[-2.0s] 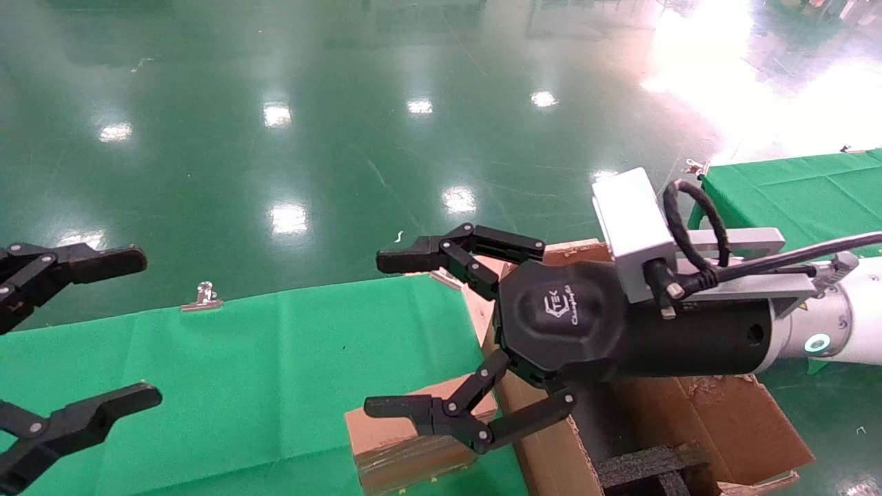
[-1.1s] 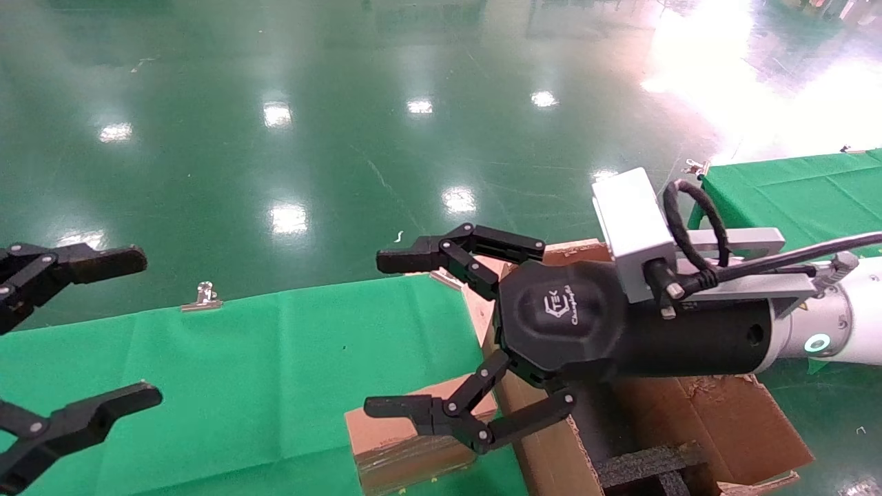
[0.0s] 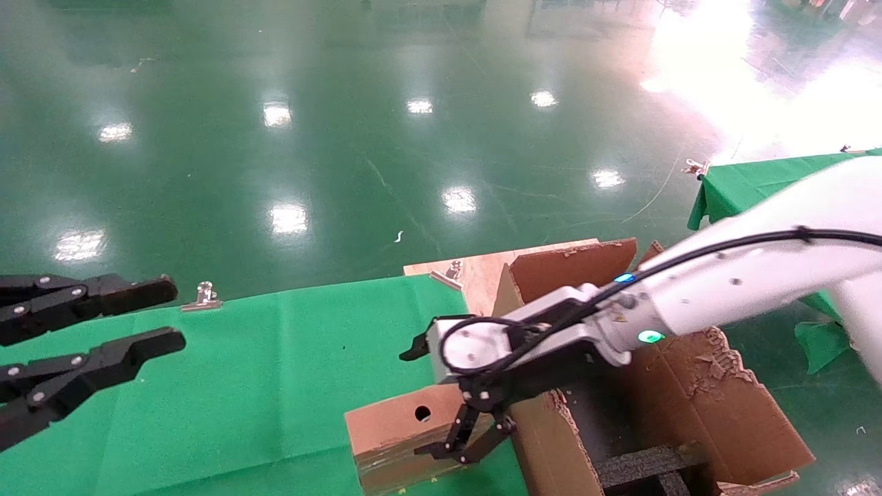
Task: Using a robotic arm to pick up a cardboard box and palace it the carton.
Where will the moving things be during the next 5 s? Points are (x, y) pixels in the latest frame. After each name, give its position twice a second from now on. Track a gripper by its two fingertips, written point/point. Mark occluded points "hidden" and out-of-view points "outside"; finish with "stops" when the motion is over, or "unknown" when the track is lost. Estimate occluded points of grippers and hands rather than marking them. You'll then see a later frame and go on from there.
small brown cardboard box: (420, 435) (420, 435) (420, 435) (420, 435) (419, 412) (420, 330) (449, 222) (547, 220) (682, 258) (687, 265) (690, 285)
robot's left gripper: (62, 370)/(55, 311) (66, 346)/(64, 331) (66, 344)/(65, 332) (64, 363)/(58, 316) (48, 396)/(38, 295) (32, 417)/(22, 286) stops
robot's right gripper: (419, 446)/(407, 371) (437, 444)/(414, 379) (441, 443)/(416, 382) (435, 440)/(415, 389) (427, 430)/(416, 403) (432, 360)/(427, 346) (468, 243)/(464, 228) (568, 223)/(566, 209) (695, 257)/(695, 244) (714, 269)/(717, 257) (708, 278)/(714, 272)

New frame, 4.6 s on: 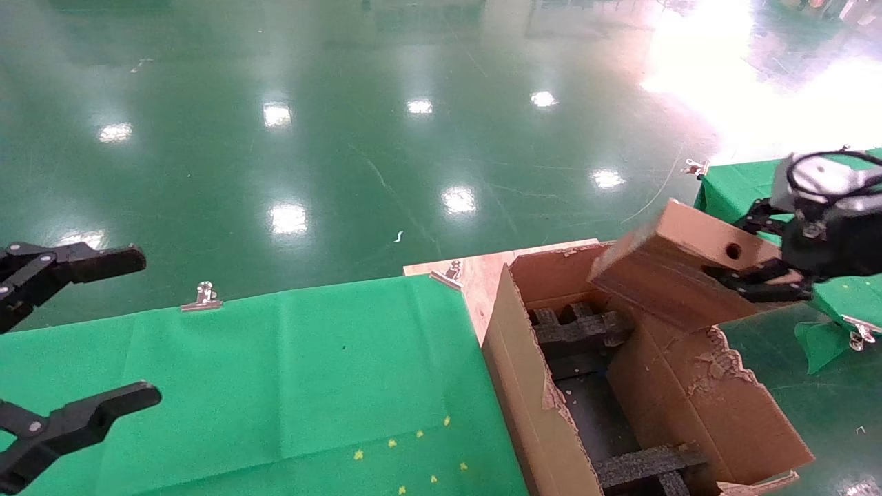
small brown cardboard box: (688, 266) (691, 290) (694, 314) (701, 338) (706, 358) (686, 360) (671, 367) (660, 376) (654, 382) (652, 384) (651, 389)
robot's right gripper: (710, 268)/(713, 257) (710, 284)/(716, 280) (710, 298)/(717, 295) (715, 320)/(723, 318) (710, 338)/(717, 336) (690, 342)/(698, 340) (671, 351)/(678, 348) (656, 363)/(662, 361) (647, 376)/(654, 373) (644, 378)/(652, 375) (646, 374)/(662, 367)

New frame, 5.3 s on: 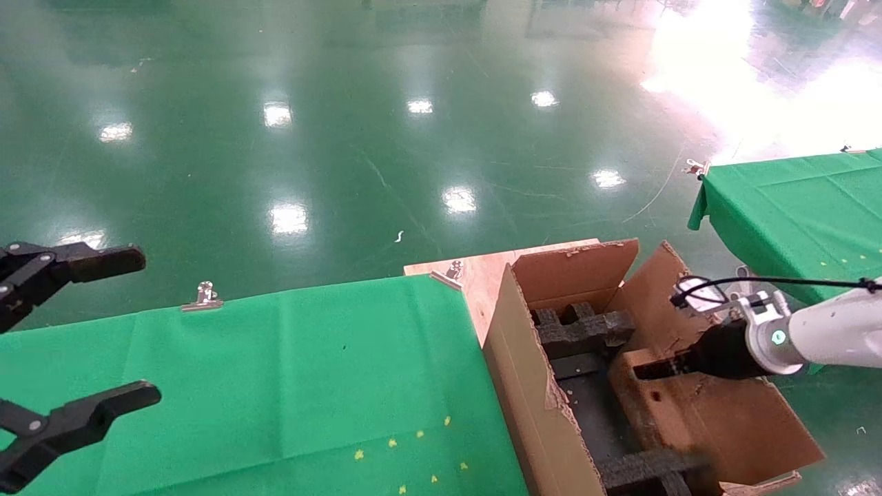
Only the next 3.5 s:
robot's right gripper: (645, 360)/(671, 350) (608, 282)/(642, 266) (551, 243)/(583, 221) (533, 249)/(563, 225) (475, 270)/(500, 234) (426, 298)/(446, 243) (392, 341)/(405, 257) (379, 393)/(385, 275)

